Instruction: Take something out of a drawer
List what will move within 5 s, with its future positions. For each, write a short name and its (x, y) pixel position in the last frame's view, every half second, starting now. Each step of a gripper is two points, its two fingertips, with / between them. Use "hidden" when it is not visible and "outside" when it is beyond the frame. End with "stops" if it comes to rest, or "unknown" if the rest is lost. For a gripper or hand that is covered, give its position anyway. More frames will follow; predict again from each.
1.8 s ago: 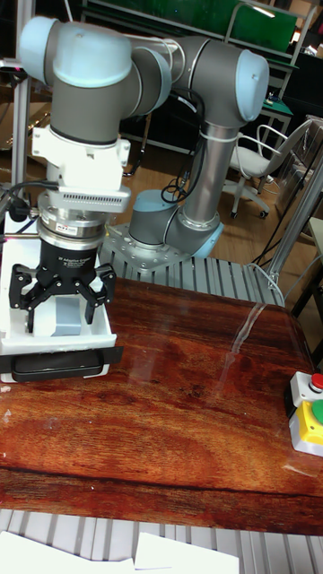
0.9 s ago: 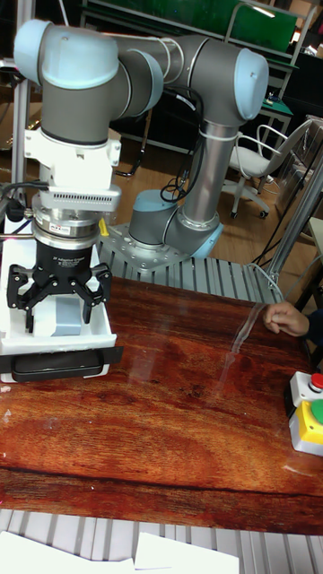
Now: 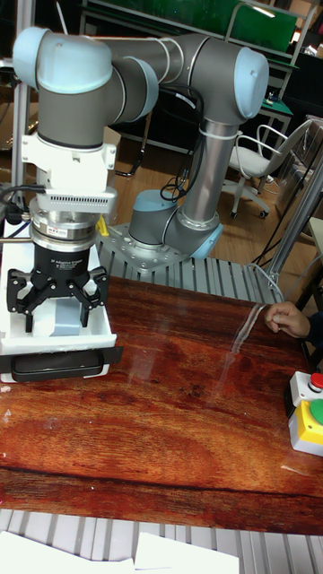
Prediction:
white and grey button box: (56, 321) (56, 322) (56, 322) (56, 322) (56, 321) (57, 319) (59, 316) (63, 318) (63, 322) (44, 326) (44, 326)
black two-finger gripper: (29, 331)/(84, 326) (29, 331)/(83, 327) (28, 330)/(83, 328) (28, 329)/(82, 329) (31, 325)/(84, 324) (33, 319)/(87, 319) (35, 312)/(88, 312) (41, 306)/(88, 307) (50, 301)/(86, 302) (61, 302)/(79, 303) (48, 309)/(88, 309)

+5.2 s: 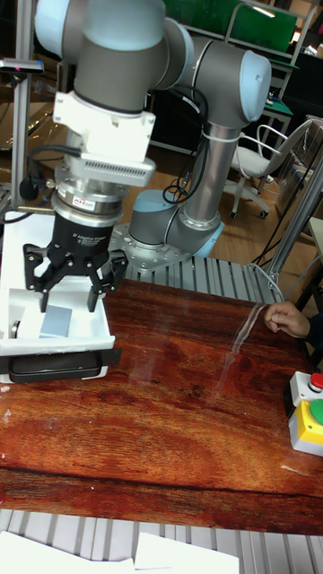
white and grey button box: (44, 326) (44, 326) (44, 326) (44, 326) (44, 326) (44, 326) (44, 326) (47, 323) (56, 315) (65, 307) (86, 305)
black two-finger gripper: (43, 312)/(91, 311) (35, 317)/(85, 319) (28, 322)/(79, 326) (21, 323)/(77, 329) (15, 325)/(76, 331) (14, 329)/(73, 335) (14, 334)/(70, 339) (18, 332)/(72, 337) (27, 319)/(81, 326) (37, 307)/(91, 315) (59, 303)/(113, 312)

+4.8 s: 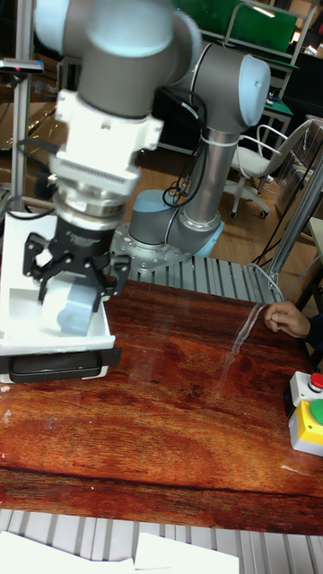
white and grey button box: (68, 304) (114, 307) (159, 311) (187, 331) (196, 354) (183, 375) (170, 397) (160, 408) (158, 412) stops
black two-finger gripper: (40, 302)/(94, 311) (86, 306)/(141, 314) (133, 310)/(188, 316) (161, 331)/(215, 336) (171, 356)/(223, 359) (159, 380)/(210, 382) (147, 404)/(196, 405) (138, 415)/(186, 417) (134, 419)/(186, 417) (135, 419)/(190, 414) (135, 418)/(193, 412)

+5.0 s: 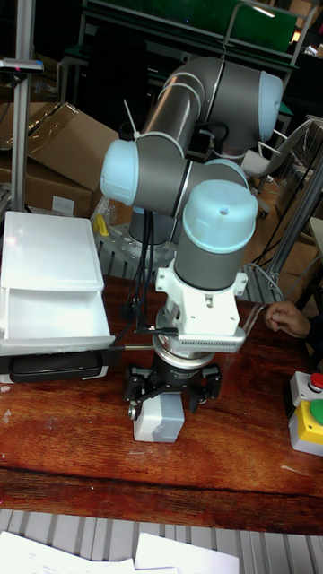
black two-finger gripper: (135, 418)/(193, 412) (150, 411)/(192, 407) (165, 403)/(191, 402) (180, 396)/(191, 397) (174, 393)/(183, 395) (169, 391)/(174, 392) (165, 393)/(170, 394) (163, 398)/(167, 399) (160, 402)/(165, 403) stops

